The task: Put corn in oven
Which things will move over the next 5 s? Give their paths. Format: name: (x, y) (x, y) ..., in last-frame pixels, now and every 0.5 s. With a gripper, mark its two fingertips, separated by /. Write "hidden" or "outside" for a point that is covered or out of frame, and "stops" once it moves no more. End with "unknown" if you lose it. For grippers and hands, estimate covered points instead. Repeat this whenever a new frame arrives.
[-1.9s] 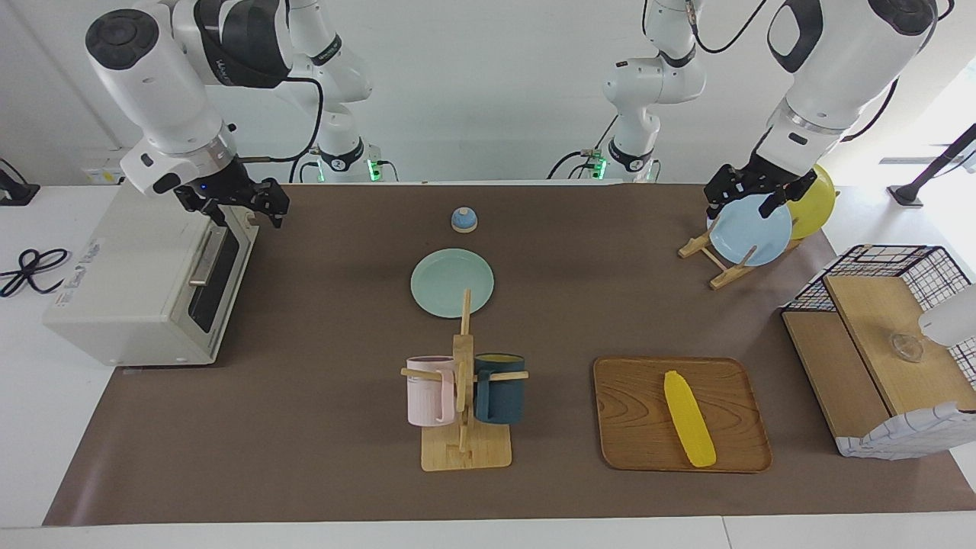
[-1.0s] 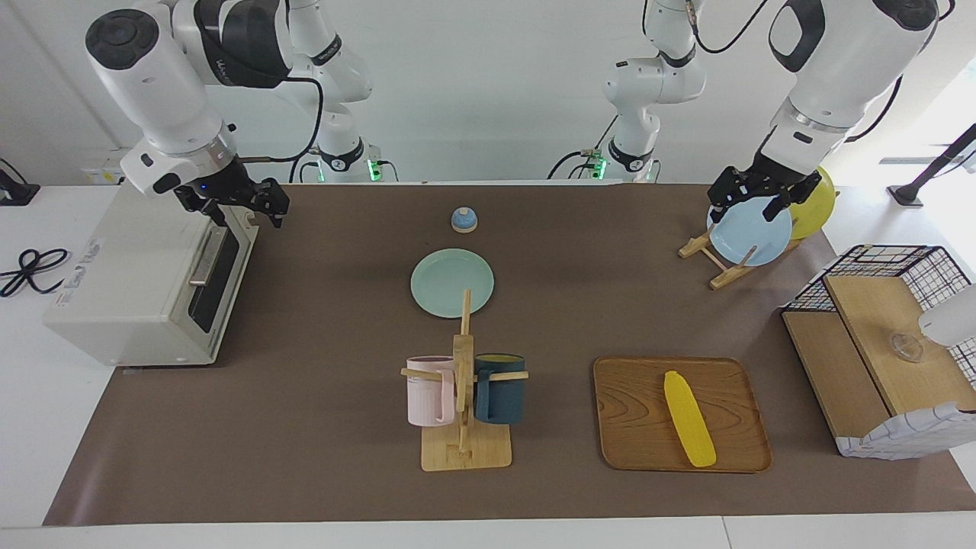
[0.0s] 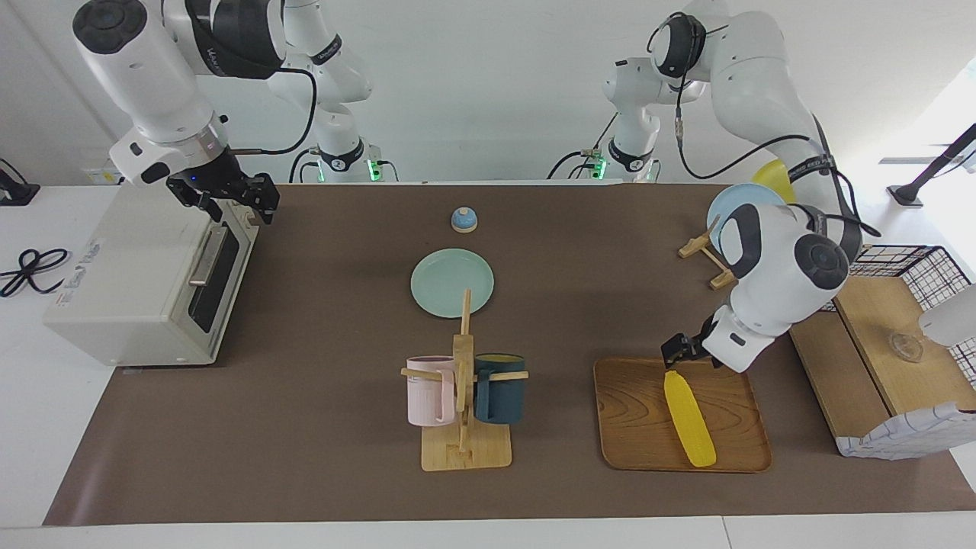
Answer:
yellow corn cob: (689, 418) (689, 418) (689, 418) (690, 417) (693, 409) (661, 354) (569, 296) (498, 273) (461, 276) (457, 279) (454, 281)
oven door with glass window: (220, 284) (220, 284) (220, 284) (220, 284) (221, 284) (232, 285) (251, 292) (262, 298) stops
robot's left gripper: (670, 375)/(714, 373) (681, 402)/(725, 399) (675, 424)/(718, 421) (678, 429)/(712, 427) (683, 428)/(709, 426) (666, 373)/(693, 369) (555, 303)/(580, 299) (471, 274)/(495, 274) (446, 286)/(469, 287) (443, 287)/(466, 288) (442, 286)/(482, 286)
robot's right gripper: (219, 219)/(261, 221) (211, 243)/(213, 243) (206, 254)/(207, 254) (204, 257)/(204, 257) (212, 258)/(213, 258) (247, 266)/(247, 266) (291, 289)/(292, 289) (309, 308)/(310, 308) (313, 310)/(313, 310) (325, 302)/(327, 301) (299, 267)/(335, 264)

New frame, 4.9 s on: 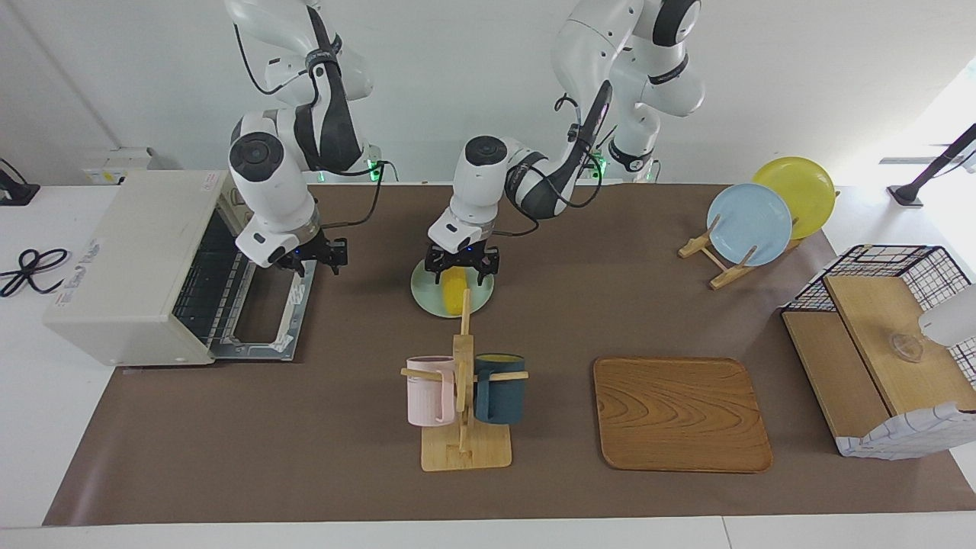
yellow corn cob: (454, 281) (454, 281) (454, 281) (454, 281) (454, 281) (454, 281) (454, 281) (438, 285) (420, 289) (378, 282) (317, 278)
light green plate: (451, 282) (451, 282) (451, 282) (451, 282) (451, 282) (451, 282) (451, 282) (436, 286) (418, 291) (376, 283) (317, 279)
robot's left gripper: (438, 285)/(477, 286) (507, 286)/(550, 282) (630, 280)/(676, 275) (713, 240)/(762, 238) (712, 237)/(761, 236) (712, 235)/(761, 233) (719, 222)/(768, 219) (719, 224)/(768, 222) (712, 223)/(762, 222) stops
robot's right gripper: (304, 275)/(334, 273) (298, 248)/(344, 241) (386, 232)/(432, 226) (460, 245)/(503, 240) (486, 268)/(521, 265) (486, 278)/(502, 275) (483, 277)/(494, 275) (484, 276)/(487, 276) (468, 278)/(469, 278) (411, 269)/(412, 269) (361, 264)/(363, 264)

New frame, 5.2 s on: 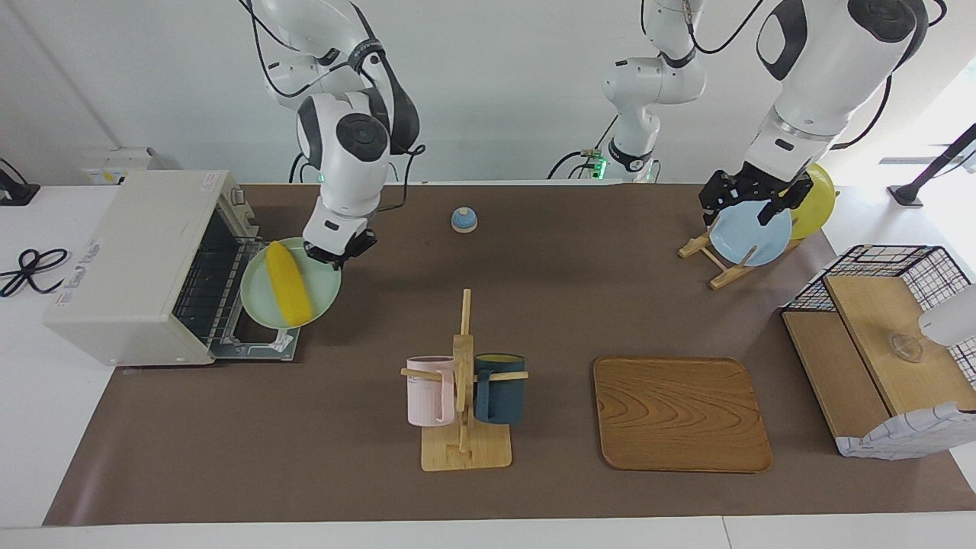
yellow corn cob: (288, 284) (257, 281) (215, 285) (204, 282) (215, 278) stops
light green plate: (290, 284) (258, 282) (223, 285) stops
robot's right gripper: (324, 268)/(325, 268) (290, 267)/(291, 267) (265, 269)/(266, 269) (253, 267)/(254, 267) (244, 267)/(261, 263) (250, 269)/(268, 265) (320, 267)/(320, 267) (334, 273)/(334, 273) (331, 270)/(332, 270) (320, 269)/(321, 269) (319, 269)/(320, 269)

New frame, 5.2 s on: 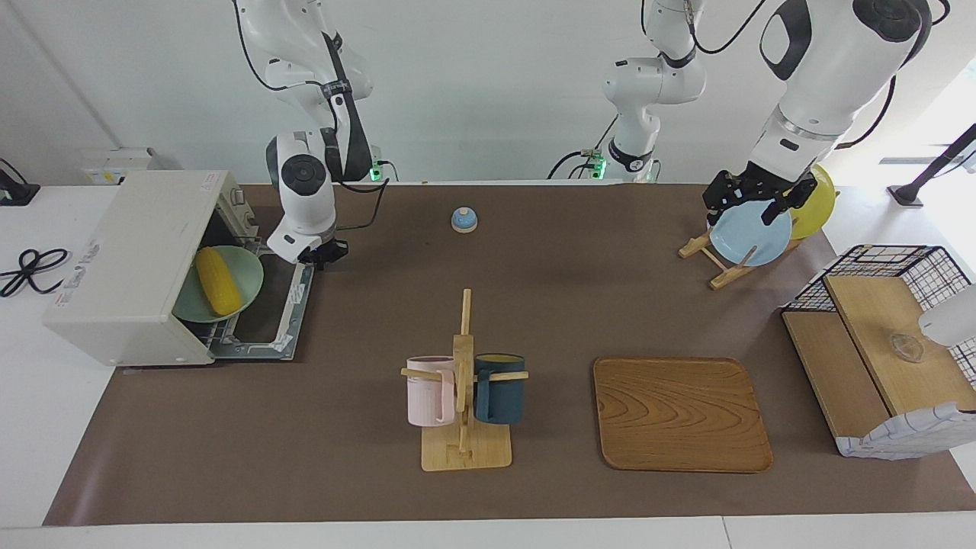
yellow corn cob: (217, 282) (203, 279) (190, 276) hidden hidden hidden hidden hidden hidden hidden hidden
light green plate: (217, 284) (205, 281) (193, 278) hidden hidden hidden hidden hidden hidden hidden hidden
oven door with glass window: (265, 300) (255, 294) (244, 287) (220, 284) stops
robot's right gripper: (319, 268)/(319, 268) (313, 263)/(314, 263) (282, 246)/(283, 246) (214, 223)/(215, 223) (215, 223)/(215, 223) (214, 231)/(244, 223) (227, 224)/(281, 210) (252, 227)/(308, 216) stops

